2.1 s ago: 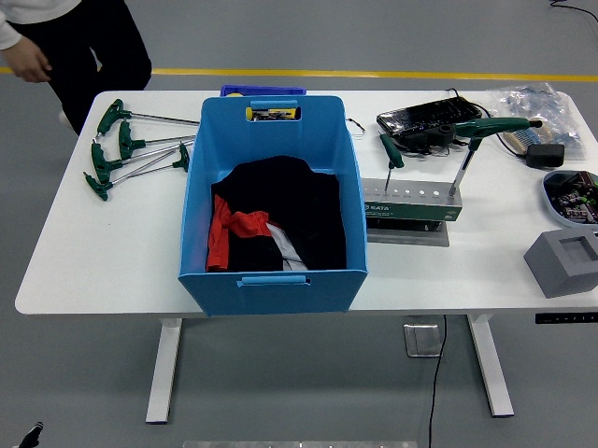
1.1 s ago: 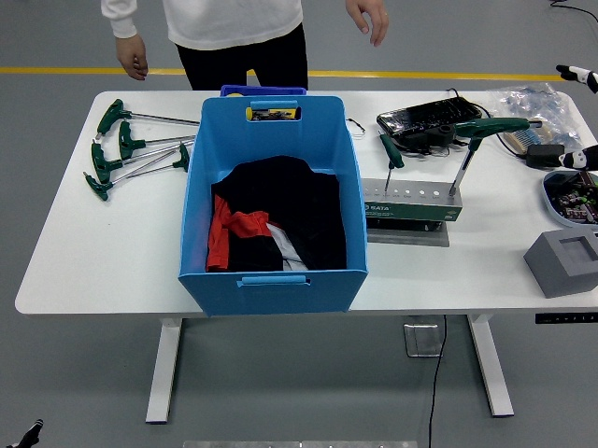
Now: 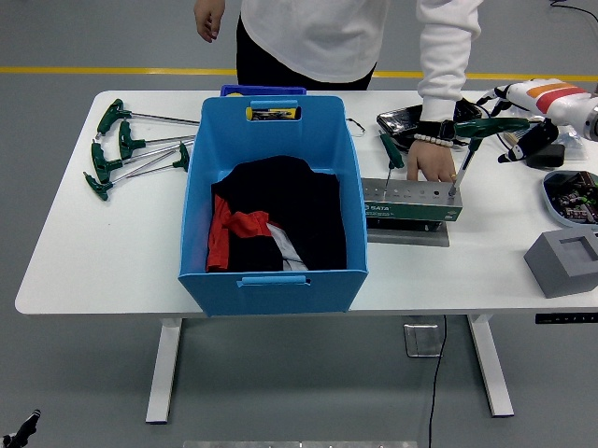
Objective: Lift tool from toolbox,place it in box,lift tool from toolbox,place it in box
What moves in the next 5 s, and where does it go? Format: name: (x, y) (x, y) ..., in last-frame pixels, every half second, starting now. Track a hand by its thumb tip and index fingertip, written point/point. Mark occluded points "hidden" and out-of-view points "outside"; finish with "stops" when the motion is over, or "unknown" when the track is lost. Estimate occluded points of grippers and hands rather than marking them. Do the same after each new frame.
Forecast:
right robot hand: (499, 160)/(477, 104) (510, 161)/(495, 116) (519, 163)/(510, 119) (512, 159)/(505, 116) (499, 169)/(489, 126) (491, 170)/(482, 126) (486, 171)/(477, 126) (483, 170)/(475, 126) (471, 168)/(472, 127) (462, 162)/(474, 126) (460, 157)/(475, 124)
left robot hand: (38, 411)/(28, 446) (36, 399)/(23, 443) (35, 388)/(22, 431) (34, 380)/(21, 422) (34, 376)/(21, 418) (34, 373)/(21, 415) (33, 372)/(21, 414) (33, 371)/(21, 413) stops
human hand on the left: (215, 36)/(210, 42) (228, 34)/(224, 40) (228, 34)/(224, 39) (227, 34)/(223, 39) (226, 35)/(222, 40) (227, 36)/(223, 42) stops

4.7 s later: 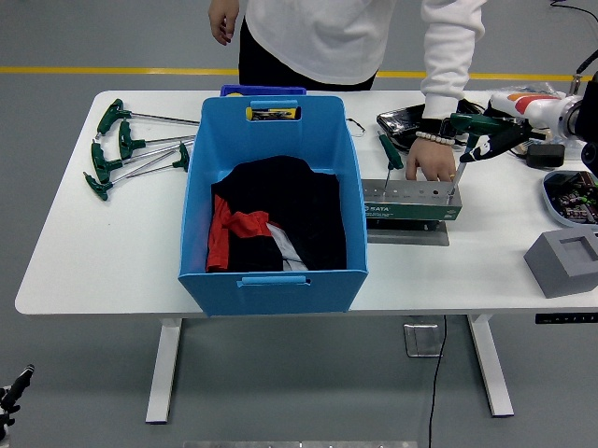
large green T-handle hex key: (474, 147) (473, 144) (472, 139) (469, 133) (466, 128) (469, 115) (463, 117) (460, 106) (464, 101) (468, 95) (462, 80)
small green T-handle hex key: (390, 163) (390, 163) (388, 163) (382, 163) (377, 163) (384, 171) (382, 166) stops
grey and green metal tool rack: (406, 210) (406, 210) (406, 209) (401, 207) (396, 206) (397, 205) (397, 207) (394, 207) (397, 208) stops
right robot hand: (461, 160)/(475, 126) (459, 155)/(476, 123) (455, 146)/(475, 117) (447, 132)/(474, 112) (443, 122)/(474, 106) (451, 113)/(479, 94) (449, 117)/(472, 95) (445, 107)/(468, 83) (449, 103)/(472, 77) (453, 96)/(476, 69) (448, 80)/(472, 50)
left robot hand: (32, 366)/(20, 408) (32, 367)/(20, 409) (33, 371)/(21, 413) (32, 379)/(19, 422) (32, 388)/(19, 431) (30, 389)/(17, 433) (29, 392)/(16, 436) (26, 399)/(13, 442) (23, 402)/(10, 446) (20, 407)/(7, 446) (20, 410)/(7, 446)
human hand on the right: (411, 183)/(432, 192) (412, 181)/(434, 190) (411, 179)/(432, 188) (405, 177)/(424, 186) (397, 174)/(417, 183) (416, 168)/(435, 180) (426, 170)/(441, 186) (424, 171)/(440, 186) (428, 175)/(445, 190) (378, 165)/(390, 182) (360, 176)/(372, 188)

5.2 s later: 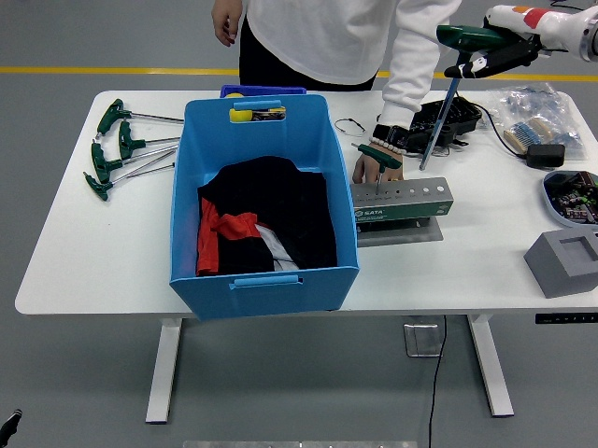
large green T-handle hex key: (459, 73) (438, 36) (364, 30) (325, 63) (295, 93) (272, 126) (263, 184) (252, 257) (264, 267) stops
right robot hand: (445, 73)/(469, 42) (425, 35)/(448, 2) (351, 24)/(376, 0) (311, 64)/(330, 26) (282, 100)/(296, 55) (259, 133)/(268, 89) (256, 182)/(261, 141) (259, 199)/(263, 167) (277, 177)/(284, 154) (352, 157)/(358, 125) (396, 144)/(412, 113)
human hand on the left: (233, 38)/(229, 46) (234, 38)/(230, 46) (236, 39)/(233, 47) (241, 43)/(237, 51) (226, 63)/(217, 72) (216, 91)/(191, 94) (213, 96)/(187, 98) stops

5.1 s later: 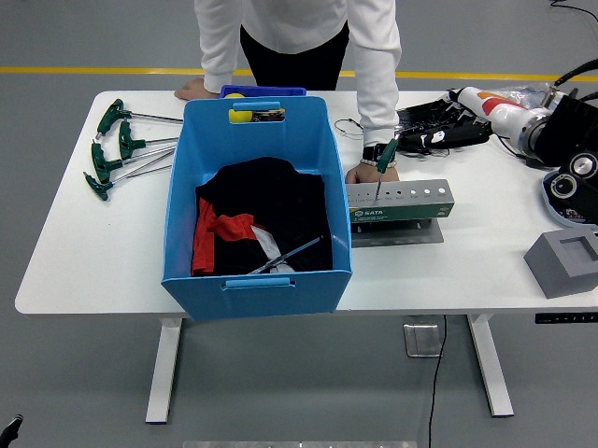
right robot hand: (405, 141)/(422, 110) (428, 98)/(434, 97) (440, 119)/(423, 144) (446, 143)/(424, 175) (434, 147)/(412, 178) (423, 142)/(401, 174) (417, 137)/(396, 170) (414, 134)/(392, 167) (405, 126)/(383, 161) (396, 123)/(375, 157) (394, 107)/(368, 142)
left robot hand: (21, 416)/(7, 446) (24, 418)/(11, 446) (26, 417)/(13, 446) (26, 418)/(13, 446) (27, 414)/(14, 446) (29, 410)/(15, 446) (30, 406)/(16, 446) (29, 399)/(15, 443) (29, 395)/(14, 438) stops

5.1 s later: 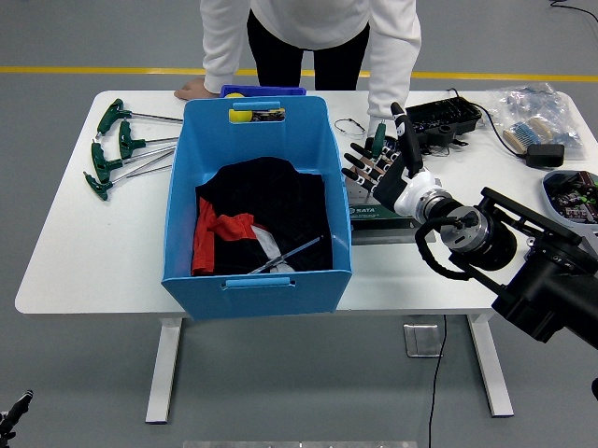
small green T-handle hex key: (377, 156) (386, 96) (357, 60) (297, 113) (252, 209) (240, 248) stops
right robot hand: (394, 104)/(367, 139) (423, 38)/(380, 74) (392, 1)/(348, 37) (301, 67)/(283, 95) (242, 184)/(248, 187) (258, 208)/(268, 185) (342, 173)/(347, 130) (454, 159)/(463, 109) (548, 144)/(564, 99) outside outside
left robot hand: (31, 391)/(16, 434) (30, 395)/(16, 439) (31, 397)/(17, 441) (32, 398)/(17, 442) (37, 396)/(22, 439) (37, 396)/(23, 438) (34, 398)/(20, 441) (34, 403)/(20, 445) (34, 411)/(21, 446) (34, 414)/(21, 446) (34, 409)/(22, 446)
human hand on the right: (347, 182)/(363, 192) (326, 137)/(343, 158) (248, 55)/(262, 74) (85, 46)/(94, 52) outside outside outside outside outside outside outside

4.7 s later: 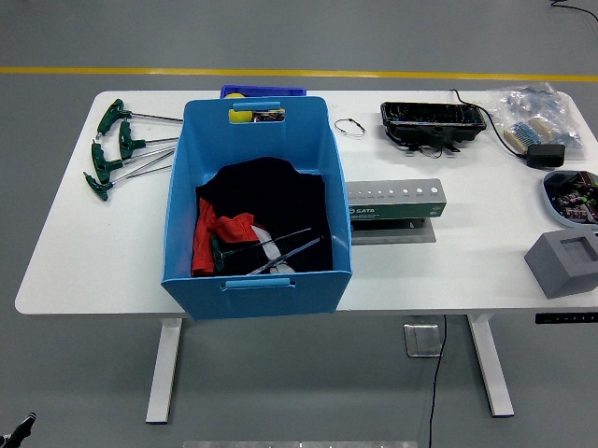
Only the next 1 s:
left robot hand: (34, 414)/(21, 446) (35, 405)/(22, 446) (37, 398)/(27, 440)

